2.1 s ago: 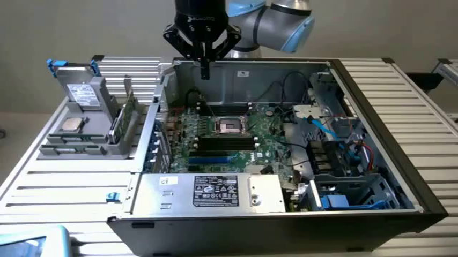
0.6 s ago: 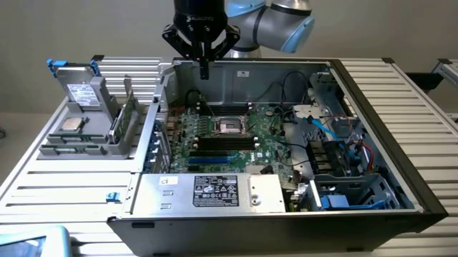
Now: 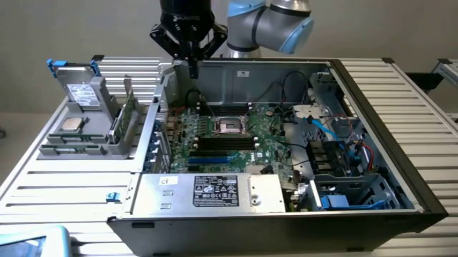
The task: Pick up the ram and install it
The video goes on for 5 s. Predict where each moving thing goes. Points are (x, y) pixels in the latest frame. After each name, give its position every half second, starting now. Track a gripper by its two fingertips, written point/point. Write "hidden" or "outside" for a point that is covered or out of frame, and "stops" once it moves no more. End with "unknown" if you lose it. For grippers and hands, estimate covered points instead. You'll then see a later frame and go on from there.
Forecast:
gripper: (194, 76)/(194, 76) (185, 74)/(185, 74) (178, 72)/(178, 72) (171, 71)/(170, 71) (160, 71)/(160, 71) (148, 71)/(148, 71) (136, 72)/(136, 72) (125, 72)/(124, 72) (113, 73)/(112, 73) (101, 73)/(100, 73) (91, 73)/(90, 73)

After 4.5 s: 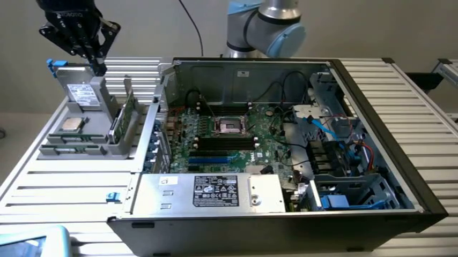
gripper: (101, 73)/(100, 73) (91, 73)/(90, 73) (80, 73)/(80, 73) (71, 74)/(71, 74) (62, 76)/(61, 76) (55, 78)/(55, 78) (54, 78)/(54, 78) (51, 78)/(50, 78) stops

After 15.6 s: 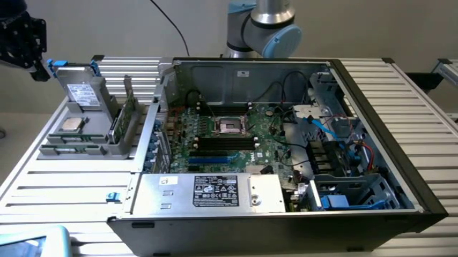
gripper: (43, 79)/(43, 79) (42, 80)/(42, 80) (42, 80)/(42, 80) (42, 80)/(42, 80) (44, 77)/(39, 83) (46, 74)/(37, 85) (45, 76)/(35, 88) (46, 78)/(36, 90) (49, 82)/(39, 93) (50, 87)/(40, 99) (51, 92)/(42, 105)

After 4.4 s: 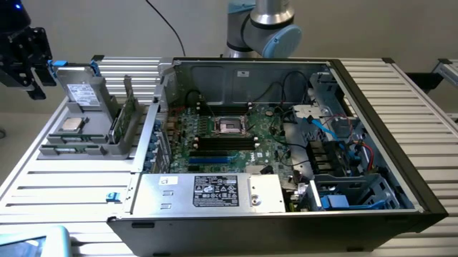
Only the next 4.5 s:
gripper: (50, 86)/(40, 98) (51, 91)/(41, 104) (55, 95)/(46, 108) (58, 99)/(50, 111) (61, 102)/(52, 115) (63, 105)/(55, 117) (64, 108)/(56, 121) (66, 111)/(58, 124) (68, 115)/(60, 127) (70, 118)/(62, 130)

